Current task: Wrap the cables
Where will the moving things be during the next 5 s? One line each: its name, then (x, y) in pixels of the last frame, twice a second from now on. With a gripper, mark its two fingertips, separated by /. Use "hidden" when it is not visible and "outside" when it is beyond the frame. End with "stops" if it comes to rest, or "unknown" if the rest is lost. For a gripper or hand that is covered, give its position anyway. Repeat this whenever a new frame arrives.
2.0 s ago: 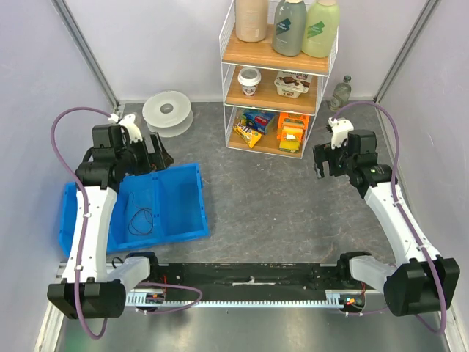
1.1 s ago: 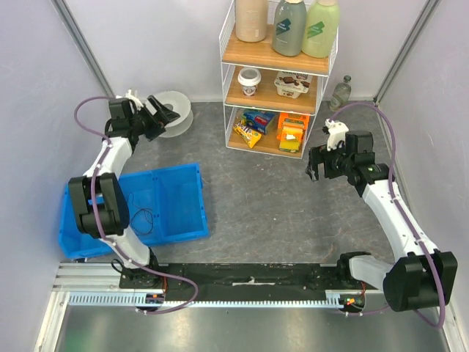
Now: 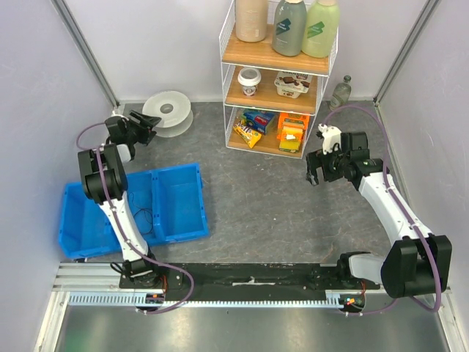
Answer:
white plastic spool: (168, 114) (168, 113) (167, 112) (159, 99) (184, 138) (237, 171) (258, 168) (264, 163) stops
robot's left gripper: (156, 131)/(160, 118) (158, 119)/(159, 114) (157, 113)/(157, 113) (149, 102)/(149, 102) (174, 147)/(174, 147) (227, 179)/(227, 179) (250, 173)/(250, 173) (258, 158)/(258, 161) (257, 153)/(258, 161) (256, 149)/(258, 166) (253, 145)/(255, 167)

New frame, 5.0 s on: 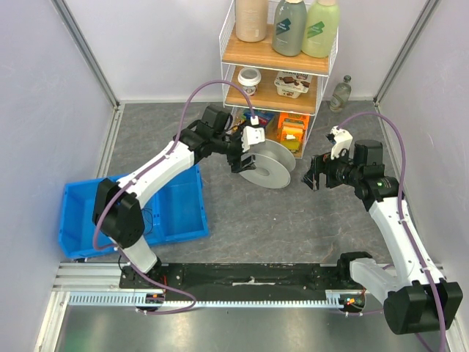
thin dark cable: (140, 219) (140, 219) (140, 219) (140, 219) (140, 219) (140, 219) (141, 215) (160, 159) (211, 150) (247, 182) (256, 202)
robot's left gripper: (253, 145)/(255, 167) (198, 126)/(213, 147) (137, 183)/(156, 196) (131, 197)/(142, 199) (129, 200)/(138, 199) (132, 199)/(139, 198) (132, 190)/(132, 190) (126, 116)/(126, 116) (199, 80)/(199, 80) (252, 164)/(252, 164) (268, 177)/(268, 177)
robot's right gripper: (302, 178)/(322, 171) (304, 178)/(324, 168) (304, 184)/(322, 171) (304, 181)/(322, 167) (304, 180)/(323, 168) (306, 180)/(325, 168) (306, 179)/(325, 166) (303, 170)/(320, 153) (300, 151)/(317, 131) (303, 153)/(321, 126) (288, 173)/(296, 145)

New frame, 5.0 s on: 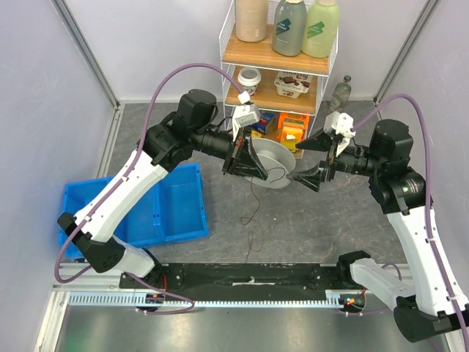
thin dark cable: (256, 202) (263, 201) (255, 205) (256, 197) (254, 199) (254, 197) (253, 204) (256, 211) (256, 216) (253, 219) (255, 214)
robot's left gripper: (268, 177)/(268, 177) (272, 173)/(272, 173) (266, 170)/(266, 170) (261, 165)/(261, 165) (259, 160)/(259, 160) (258, 163)/(258, 163) (262, 178)/(262, 178) (233, 163)/(233, 172) (240, 157)/(239, 172) (257, 179)/(257, 179) (252, 175)/(252, 175)
robot's right gripper: (288, 174)/(296, 146) (282, 178)/(285, 163) (280, 170)/(282, 162) (276, 166)/(279, 156) (274, 165)/(275, 159) (275, 156)/(275, 156) (270, 149)/(270, 149) (271, 150)/(271, 150) (265, 168)/(265, 168) (258, 178)/(258, 178) (258, 183)/(263, 158)

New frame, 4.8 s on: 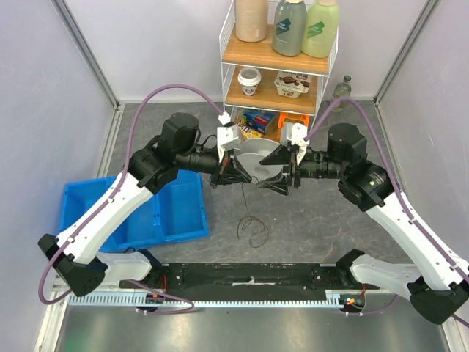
thin dark cable: (253, 219) (259, 205) (262, 200) (261, 192) (258, 190) (254, 187) (258, 190) (261, 197) (258, 194) (256, 192) (256, 186)
robot's left gripper: (252, 180)/(252, 180) (258, 160)/(258, 160) (260, 155)/(260, 155) stops
robot's right gripper: (257, 184)/(260, 163) (253, 176)/(262, 150) (255, 167)/(261, 153) (254, 165)/(267, 144) (254, 158)/(263, 143) (255, 155)/(260, 147) (258, 151)/(260, 148) (256, 165)/(269, 143) (252, 171)/(267, 142) (253, 158)/(262, 142) (257, 152)/(258, 151)

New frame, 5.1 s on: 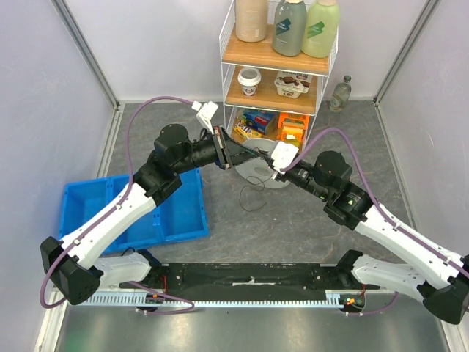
white plastic spool: (265, 164) (265, 164) (265, 164) (265, 163) (265, 163) (265, 167) (265, 178) (264, 179) (262, 180) stops
thin dark cable: (256, 184) (269, 188) (291, 193) (293, 192) (292, 191) (291, 190) (290, 191) (289, 191) stops
robot's left gripper: (258, 153)/(258, 153) (233, 137)/(241, 149) (249, 139)/(253, 154) (254, 128)/(258, 143) (258, 132)/(261, 143) (261, 147)/(261, 147) (260, 157)/(260, 161) (262, 159)/(263, 165) (264, 160)/(265, 164) stops
robot's right gripper: (258, 151)/(258, 151) (285, 153)/(285, 153) (305, 157)/(305, 157) (295, 157)/(295, 157) (290, 155)/(290, 155) (285, 151)/(285, 151) (278, 160)/(278, 160) (274, 160)/(274, 160) (272, 161)/(272, 161) stops

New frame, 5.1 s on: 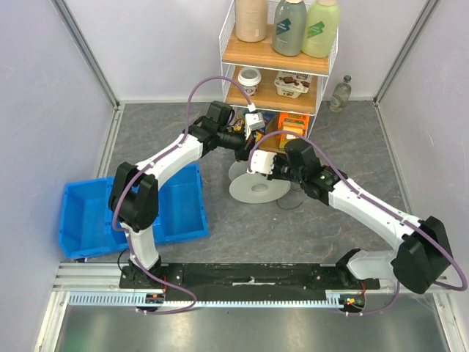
white plastic spool: (259, 180) (255, 193) (250, 188) (240, 176) stops
thin dark cable: (287, 190) (284, 188) (281, 186) (276, 184) stops
robot's left gripper: (265, 160)/(265, 160) (260, 169)/(260, 169) (253, 165)/(253, 165) (240, 153)/(240, 153) stops
robot's right gripper: (273, 165)/(275, 158) (279, 169)/(286, 148) (289, 171)/(300, 149) (301, 184)/(306, 172) (302, 212)/(298, 200) (298, 204)/(292, 193) (294, 206)/(289, 198) (298, 209)/(298, 209) (304, 210)/(302, 205) (304, 209)/(299, 198) (300, 202)/(294, 190)

